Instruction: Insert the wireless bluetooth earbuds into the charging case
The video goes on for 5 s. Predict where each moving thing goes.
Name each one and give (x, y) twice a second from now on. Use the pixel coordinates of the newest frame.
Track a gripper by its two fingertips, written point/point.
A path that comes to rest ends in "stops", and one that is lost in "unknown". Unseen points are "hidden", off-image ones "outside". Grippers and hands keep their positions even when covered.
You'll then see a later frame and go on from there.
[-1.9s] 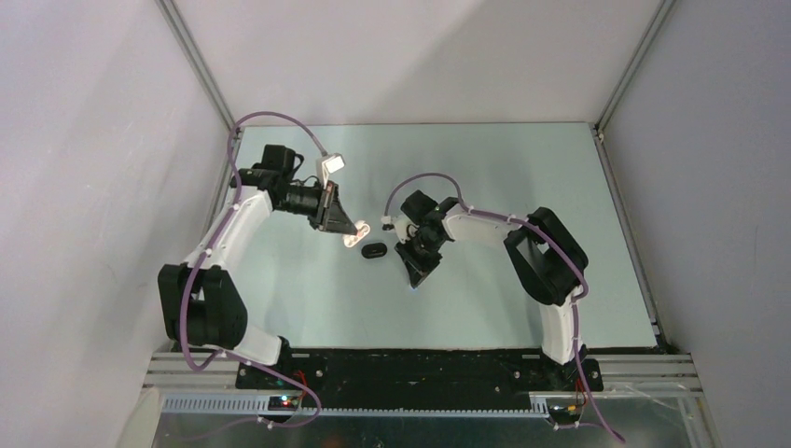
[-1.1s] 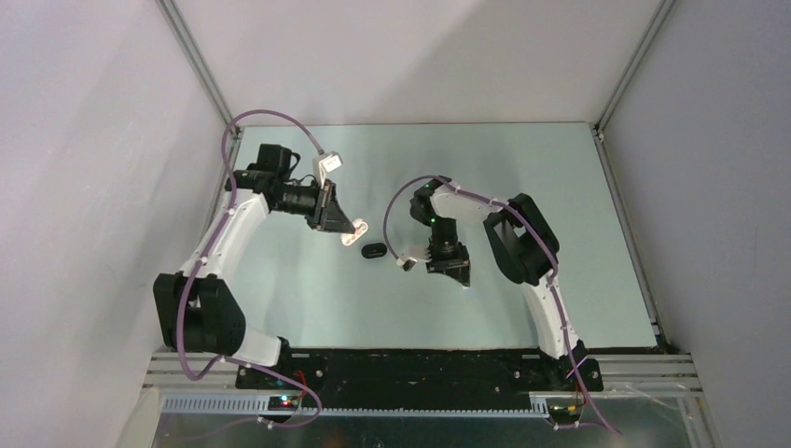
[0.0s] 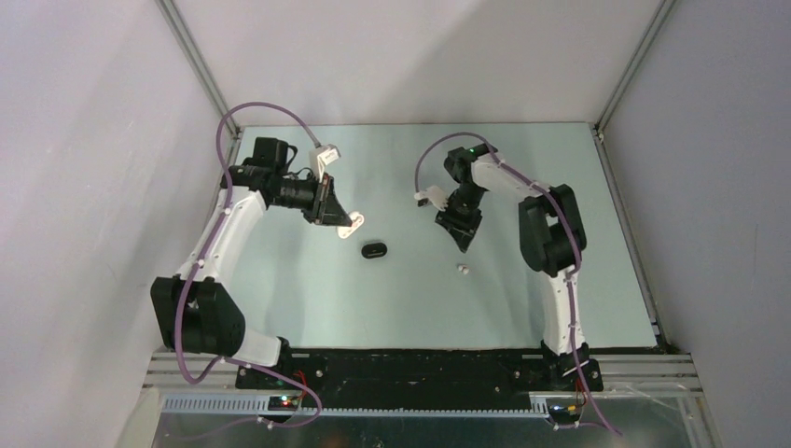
white charging case: (350, 224) (349, 224) (349, 224) (349, 224) (349, 224) (349, 224) (349, 225) (350, 222) (384, 220) hidden hidden
robot's left gripper: (350, 221)/(351, 221) (348, 220)/(349, 221) (347, 220)/(349, 221) (347, 221)/(348, 221) (347, 221)/(349, 222) (348, 221)/(349, 222) (348, 221)/(349, 222) (349, 219)/(350, 220) (382, 217)/(383, 218) (409, 217)/(410, 218) (415, 225)/(416, 225)
robot's right gripper: (462, 251)/(465, 245) (463, 256)/(466, 252) (466, 263)/(469, 258) (464, 268)/(467, 263) (462, 270)/(465, 266) (460, 273)/(461, 272) (462, 275)/(464, 274) (464, 264)/(464, 264) (447, 218)/(447, 218) (419, 221)/(419, 221) (411, 230)/(411, 230)

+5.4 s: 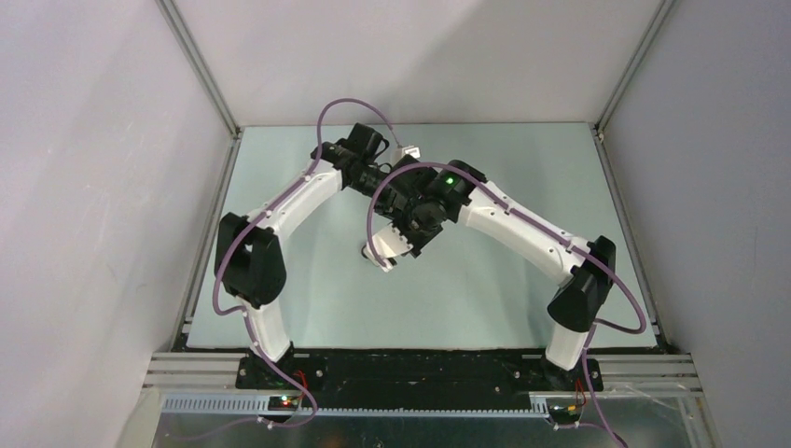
white charging case: hidden hidden hidden hidden hidden hidden hidden (417, 233) (400, 246) (400, 261) (401, 258)
white earbud: hidden hidden hidden hidden hidden hidden hidden (419, 232) (403, 245) (403, 259) hidden
robot's left gripper: (417, 227)/(418, 227) (418, 227)/(419, 227) (418, 227)/(419, 227) (418, 227)/(419, 227) (419, 227)/(420, 227) (418, 226)/(419, 225) (418, 223)/(419, 222) (418, 226)/(419, 226) (402, 242)/(403, 242) (402, 257)/(403, 257) (400, 250)/(406, 254)
robot's right gripper: (412, 236)/(412, 236) (412, 236)/(412, 236) (412, 235)/(412, 235) (414, 236)/(414, 236) (414, 235)/(414, 235) (414, 235)/(413, 233) (414, 236)/(410, 229) (414, 212)/(410, 201) (443, 216)/(449, 200) (456, 208)/(464, 199) (455, 211)/(464, 203)

